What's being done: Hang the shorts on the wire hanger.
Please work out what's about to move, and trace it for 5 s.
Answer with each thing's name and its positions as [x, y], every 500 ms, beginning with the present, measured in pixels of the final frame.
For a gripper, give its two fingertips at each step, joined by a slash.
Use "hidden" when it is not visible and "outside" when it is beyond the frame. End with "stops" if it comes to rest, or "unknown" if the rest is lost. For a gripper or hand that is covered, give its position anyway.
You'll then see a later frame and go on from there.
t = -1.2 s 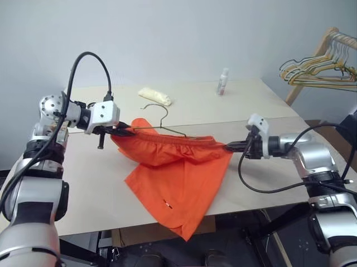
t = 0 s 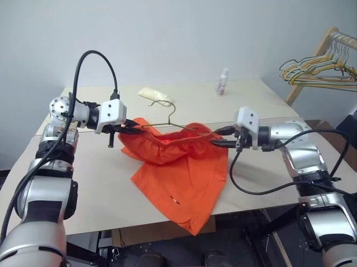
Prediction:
orange shorts: [181, 171] [181, 171] [182, 172] [182, 172] [215, 159] [257, 153] [300, 159] [321, 163] [323, 168] [323, 171] [323, 172]
wire hanger: [170, 128] [171, 129] [175, 131] [176, 129] [230, 111] [270, 102] hidden hidden hidden hidden hidden
left gripper: [141, 126]/[143, 132] [143, 127]/[146, 133] [147, 129]/[149, 134] [151, 122]/[149, 138] [148, 103]/[155, 125] [157, 100]/[168, 125] [169, 99]/[182, 124] [174, 100]/[189, 123] [175, 98]/[189, 122] [176, 98]/[190, 124] [176, 100]/[189, 127]
right gripper: [213, 132]/[210, 142] [205, 130]/[200, 141] [202, 137]/[199, 142] [203, 136]/[201, 141] [247, 130]/[245, 133] [284, 127]/[282, 130] outside outside outside outside outside

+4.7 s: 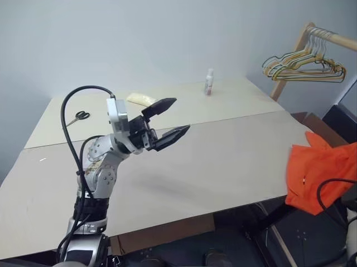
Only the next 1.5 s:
left gripper: [177, 98]/[190, 125] [175, 101]/[188, 128] [172, 106]/[186, 130] [153, 115]/[167, 136]

